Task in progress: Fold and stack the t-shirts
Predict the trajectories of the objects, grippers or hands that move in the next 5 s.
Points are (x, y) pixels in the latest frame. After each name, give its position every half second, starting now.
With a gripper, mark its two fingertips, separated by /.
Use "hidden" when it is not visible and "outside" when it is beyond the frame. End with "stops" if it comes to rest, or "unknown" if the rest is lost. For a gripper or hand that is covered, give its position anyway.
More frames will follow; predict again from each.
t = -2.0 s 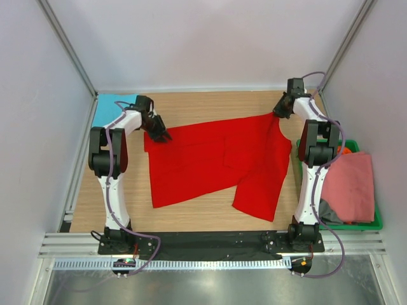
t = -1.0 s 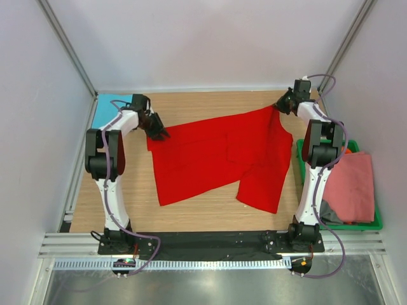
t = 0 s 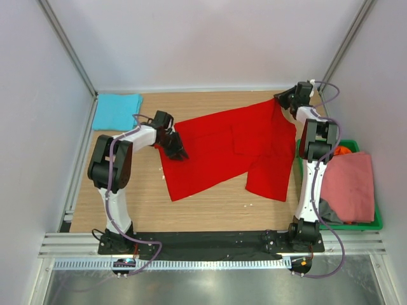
red t-shirt: (228, 149) (228, 149) (226, 149) (218, 148) (216, 149) (214, 150) stops
robot's left gripper: (184, 159)/(188, 157) (184, 158)/(188, 156) (177, 159)/(182, 157) (160, 157)/(168, 153) (165, 154)/(171, 152) (155, 166)/(161, 163) (142, 187)/(148, 180) (144, 195)/(149, 188) (148, 197)/(150, 194) (144, 196)/(148, 189) (147, 193)/(147, 193)
robot's right gripper: (274, 96)/(275, 97) (277, 88)/(281, 94) (270, 112)/(280, 118) (263, 146)/(274, 151) (265, 159)/(271, 161) (262, 174)/(272, 179) (261, 172)/(277, 179) (261, 176)/(278, 184) (262, 180)/(280, 188) (263, 188)/(282, 196) (265, 192)/(282, 199)

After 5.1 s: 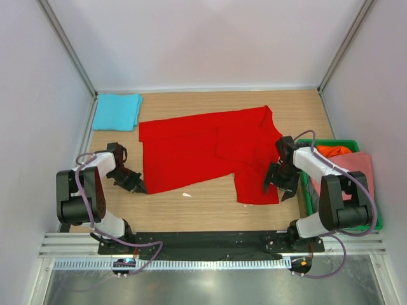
red t-shirt: (212, 151) (212, 151) (213, 153) (214, 158) (214, 163) (213, 157) (211, 150) (211, 147) stops
robot's left gripper: (146, 193)/(146, 193) (144, 190)/(144, 190) (144, 189)/(144, 189) (141, 187)/(141, 187) (135, 191)/(135, 191) (132, 171)/(132, 171) (136, 148)/(136, 148) (137, 145)/(137, 145) stops
robot's right gripper: (265, 193)/(281, 200) (268, 186)/(280, 191) (269, 185)/(277, 188) (272, 191)/(272, 191) (277, 200)/(277, 200) (276, 181)/(276, 181) (270, 143)/(270, 143) (263, 131)/(263, 131) (260, 125)/(260, 125) (258, 124)/(258, 124) (256, 124)/(256, 124)

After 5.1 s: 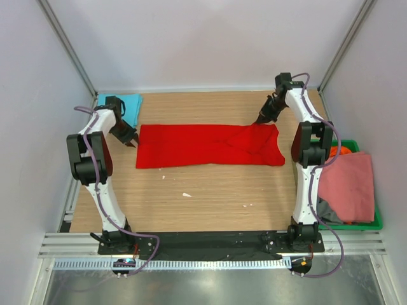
robot's left gripper: (135, 146)/(138, 144) (149, 133)/(154, 131) (193, 146)/(196, 145) (201, 151)/(203, 150) (201, 152)/(203, 152) (200, 153)/(202, 152) (201, 152)/(202, 152) (202, 152)/(204, 151) (218, 135)/(219, 134) (234, 145)/(235, 144) (233, 144)/(234, 144)
robot's right gripper: (255, 124)/(255, 124) (250, 123)/(256, 127) (259, 132)/(270, 138) (249, 149)/(256, 154) (248, 148)/(253, 151) (250, 151)/(250, 151) (248, 151)/(248, 151) (245, 154)/(246, 154) (248, 131)/(255, 137) (249, 132)/(249, 132) (255, 129)/(255, 129)

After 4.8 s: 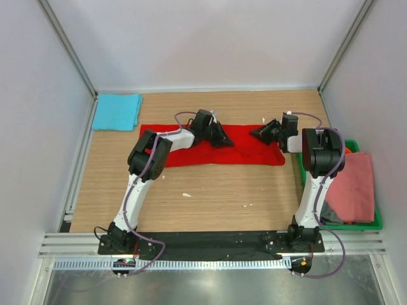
red t-shirt: (210, 146) (210, 146) (210, 146) (210, 146) (211, 146) (212, 146) (216, 151) (218, 152) (215, 156) (213, 161) (217, 164)
robot's left gripper: (233, 144)/(233, 144) (239, 141)/(240, 140) (245, 164)/(246, 163) (242, 159)/(244, 158) (203, 159)/(204, 159) (200, 167)/(201, 167) (225, 180)/(227, 180) (190, 153)/(200, 151) (178, 173)/(190, 174) (185, 194)/(197, 194) (207, 207)/(219, 204)
robot's right gripper: (251, 133)/(251, 133) (258, 126)/(258, 126) (259, 155)/(259, 155) (273, 155)/(273, 155) (277, 163)/(277, 163) (282, 156)/(282, 156) (283, 128)/(284, 128) (276, 113)/(290, 119) (242, 116)/(260, 121) (233, 128)/(249, 132) (212, 123)/(228, 124)

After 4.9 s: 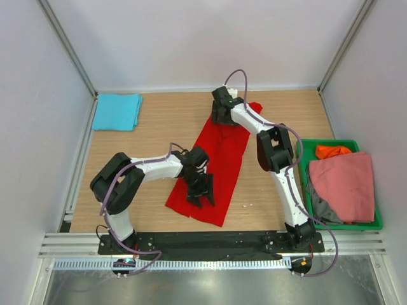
red t-shirt: (217, 165) (217, 162) (217, 160) (217, 160) (217, 160) (217, 160) (217, 160) (217, 154) (216, 146) (216, 138) (216, 136)
robot's left gripper: (202, 207)/(214, 205) (223, 201)/(235, 197) (201, 172)/(213, 168) (173, 212)/(181, 209) (179, 215)/(187, 211) (183, 214)/(190, 211) (187, 215)/(193, 213) (189, 214)/(189, 214) (199, 161)/(199, 161) (199, 146)/(199, 146) (195, 144)/(195, 144)
robot's right gripper: (216, 124)/(233, 125) (202, 123)/(219, 121) (228, 111)/(247, 114) (249, 195)/(259, 199) (244, 209)/(253, 214) (243, 214)/(250, 218) (240, 214)/(247, 218) (243, 215)/(243, 215) (237, 161)/(237, 161) (239, 145)/(239, 145) (238, 140)/(238, 140)

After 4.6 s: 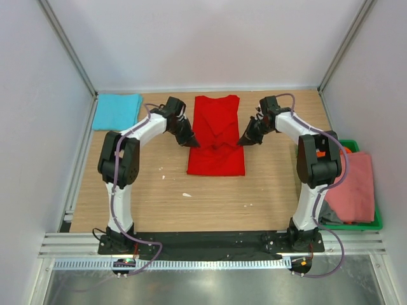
robot's left gripper: (199, 146)/(199, 146) (195, 144)/(195, 144) (197, 142)/(197, 142) (185, 136)/(191, 134) (191, 141)/(200, 139) (191, 139)/(199, 138) (196, 136)/(196, 136) (194, 134)/(194, 134) (192, 130)/(195, 129) (192, 137)/(195, 136) (203, 155)/(204, 155)
robot's right gripper: (239, 145)/(239, 145) (238, 140)/(238, 140) (238, 139)/(238, 139) (240, 124)/(249, 129) (233, 137)/(245, 140) (235, 135)/(243, 136) (238, 132)/(238, 132) (243, 133)/(243, 133) (240, 127)/(245, 128) (242, 134)/(253, 137) (220, 156)/(220, 156)

